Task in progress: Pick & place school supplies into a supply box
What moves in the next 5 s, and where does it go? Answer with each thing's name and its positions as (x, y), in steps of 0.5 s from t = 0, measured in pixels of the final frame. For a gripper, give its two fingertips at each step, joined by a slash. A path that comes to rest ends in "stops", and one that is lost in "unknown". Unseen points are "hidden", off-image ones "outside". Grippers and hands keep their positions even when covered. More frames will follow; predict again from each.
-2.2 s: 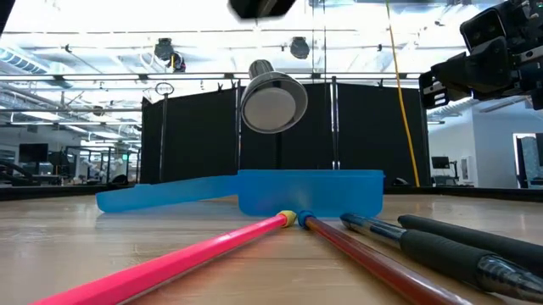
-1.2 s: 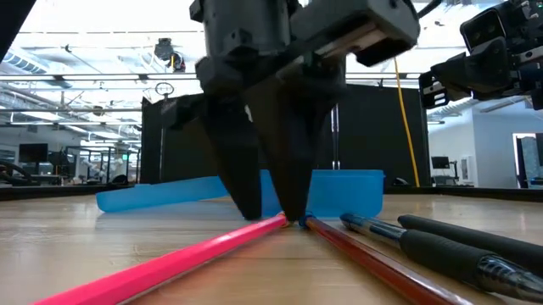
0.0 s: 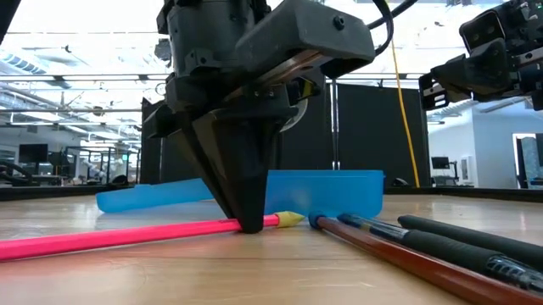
pink pencil with yellow eraser: (148, 234) (150, 221) (242, 99) (302, 76) (288, 141) (281, 164) (277, 168) (265, 192) (261, 199) (258, 201) (255, 203)
blue supply box with hinged lid: (253, 193) (253, 193) (253, 193) (253, 193) (253, 193) (253, 193) (253, 193) (246, 191) (242, 191) (239, 192) (237, 193)
robot's left gripper: (263, 263)/(266, 264) (285, 201)/(287, 201) (337, 107)/(340, 106) (339, 73)/(340, 73) (313, 133)/(314, 133) (303, 153)/(304, 153) (299, 154)/(300, 154) (282, 181)/(284, 181) (285, 186)/(294, 184) (296, 150)/(314, 145) outside

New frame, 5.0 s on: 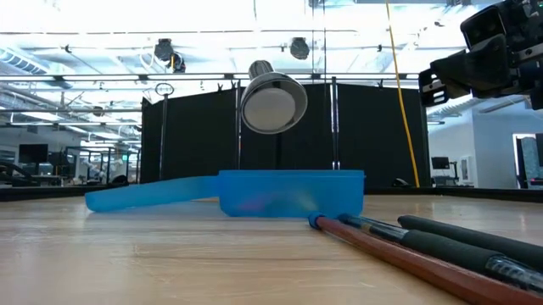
robot's left gripper: outside (218, 39)/(218, 39) (174, 88)/(174, 87) (174, 98)/(173, 98) (189, 100)/(188, 100) (193, 104)/(193, 104) (190, 125)/(189, 125) (189, 128)/(188, 129) (189, 127)/(189, 128) (189, 130)/(188, 131) (188, 131)/(188, 132)
robot's right gripper: (433, 71)/(433, 71) (434, 75)/(434, 75) (408, 73)/(408, 73) (408, 79)/(408, 79) outside outside (382, 104)/(382, 104) (425, 125)/(467, 143) (395, 191)/(431, 201) (437, 223)/(469, 229) (489, 263)/(504, 262)

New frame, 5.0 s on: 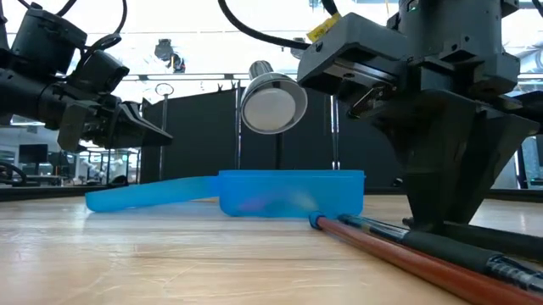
matte black pen: (478, 236) (477, 235) (471, 237) (462, 241) (460, 242) (463, 243) (510, 230) (525, 228) (525, 227) (511, 224) (494, 221)
robot's right gripper: (489, 263)/(504, 262) (473, 252)/(478, 252) (394, 180)/(395, 180) (374, 167)/(378, 170) (371, 164)/(393, 176) (384, 197)/(406, 204) (531, 238)/outside outside outside (469, 200)/(471, 200) (463, 198)/(465, 198)

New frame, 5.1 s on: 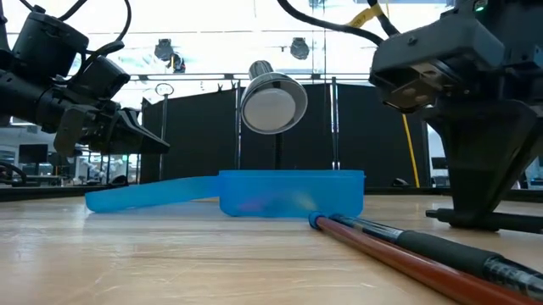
matte black pen: (490, 220) (484, 225) (484, 226) (486, 226) (491, 227) (492, 227) (492, 227) (495, 226) (489, 223) (477, 218) (437, 178)
robot's right gripper: (462, 198)/(464, 198) (432, 161)/(433, 161) (411, 157)/(420, 163) (434, 214)/(452, 216) (458, 208)/(469, 210) (416, 148)/(434, 160) (483, 208)/(500, 211) (527, 273)/(531, 270) (479, 229)/(481, 228) (444, 193)/(446, 193) (431, 172)/(433, 173)

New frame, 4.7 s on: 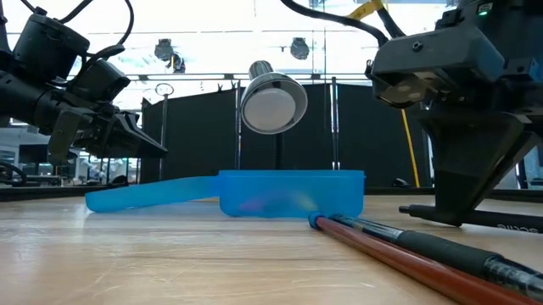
matte black pen: (476, 218) (410, 151) (346, 98) (298, 100) (303, 146) (315, 179) hidden hidden hidden hidden hidden
robot's left gripper: (184, 144)/(183, 145) (184, 144)/(183, 145) (184, 144)/(183, 145) (182, 147)/(181, 148) (183, 145)/(182, 146) (183, 145)/(182, 145) (183, 144)/(182, 145) (183, 144)/(182, 145) (183, 147)/(181, 148) (185, 138)/(184, 139) (188, 98)/(188, 98)
robot's right gripper: (442, 192)/(444, 192) (414, 140)/(416, 141) (319, 76)/(321, 77) (285, 81)/(287, 83) (299, 118)/(301, 119) (309, 153)/(311, 154) (322, 168)/(324, 169) (309, 161)/(323, 170) (297, 94)/(308, 107) (328, 44)/(328, 45) (377, 75)/(377, 76)

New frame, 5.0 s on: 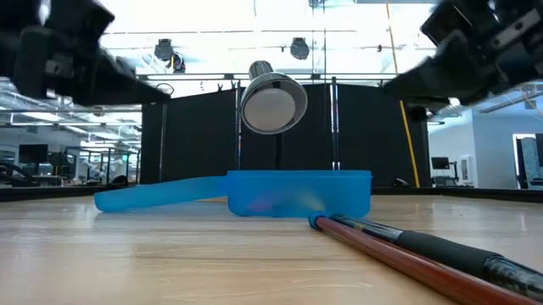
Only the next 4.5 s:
brown pencil with blue eraser: (416, 263) (416, 263) (416, 263) (416, 263) (416, 263) (406, 263) (356, 260) (257, 256) (155, 210) (160, 146)
clear pen with black rubber grip: (437, 250) (437, 250) (437, 250) (437, 250) (437, 250) (430, 250) (398, 249) (378, 248) stops
robot's left gripper: (188, 98)/(188, 98) (222, 15)/(222, 14) (260, 78)/(261, 78) (330, 140)/(346, 135) (317, 167)/(357, 157) (310, 199)/(355, 193) (312, 216)/(355, 212) (308, 227)/(329, 227) (324, 244)/(328, 245) (342, 110)/(345, 109)
robot's right gripper: (377, 75)/(377, 76) (416, 105)/(416, 105) (465, 100)/(465, 100) (464, 88)/(464, 88) (467, 74)/(467, 74) (473, 73)/(473, 73) stops

